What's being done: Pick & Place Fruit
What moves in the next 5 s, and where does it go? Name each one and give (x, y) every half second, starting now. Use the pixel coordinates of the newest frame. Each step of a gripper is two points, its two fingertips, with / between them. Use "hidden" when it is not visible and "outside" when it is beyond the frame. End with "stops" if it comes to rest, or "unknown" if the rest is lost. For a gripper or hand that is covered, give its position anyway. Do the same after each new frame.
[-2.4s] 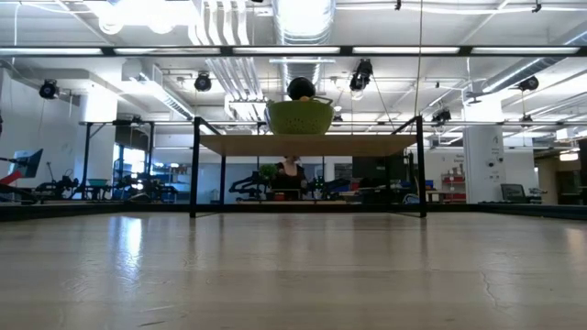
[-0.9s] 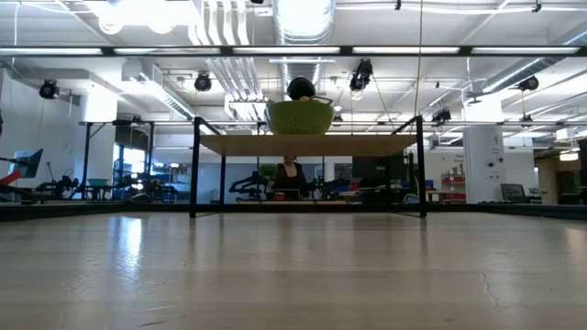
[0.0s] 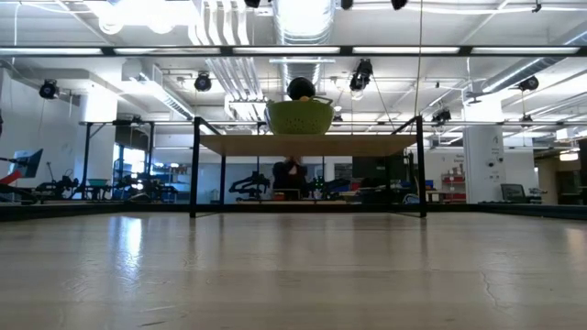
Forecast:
small grey knife: (347, 2) (360, 21) (363, 60) (367, 98) (367, 117) (365, 125) (368, 130) stops
robot's right gripper: outside (354, 25)/(354, 26) (365, 72)/(365, 73) (371, 109)/(372, 110) (364, 123)/(365, 124) (360, 129)/(361, 130) (364, 139)/(365, 139) (364, 139)/(366, 140) (363, 139)/(368, 141) (363, 133)/(370, 137) (362, 112)/(372, 119)

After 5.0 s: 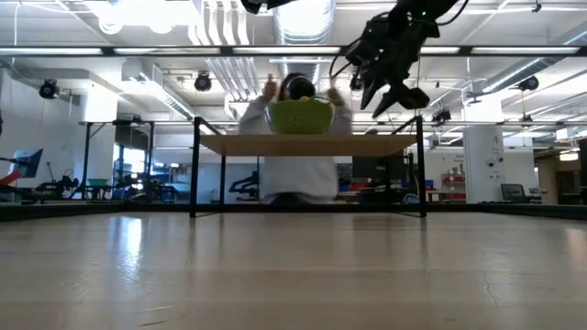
robot's right gripper: (362, 112)/(372, 119) (367, 69)/(368, 70) (383, 51)/(383, 51) (412, 30)/(412, 30) (432, 32)/(432, 32) (428, 61)/(428, 61) (427, 77)/(427, 77) (424, 101)/(424, 101) stops

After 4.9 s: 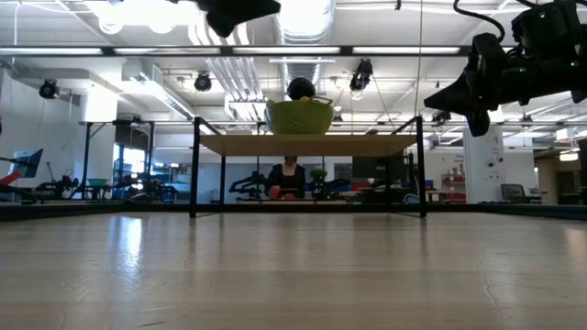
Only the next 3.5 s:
robot's left gripper: outside outside (185, 13)/outside (156, 35)/(128, 17) (141, 48)/(111, 32) (136, 60)/(105, 45) stops

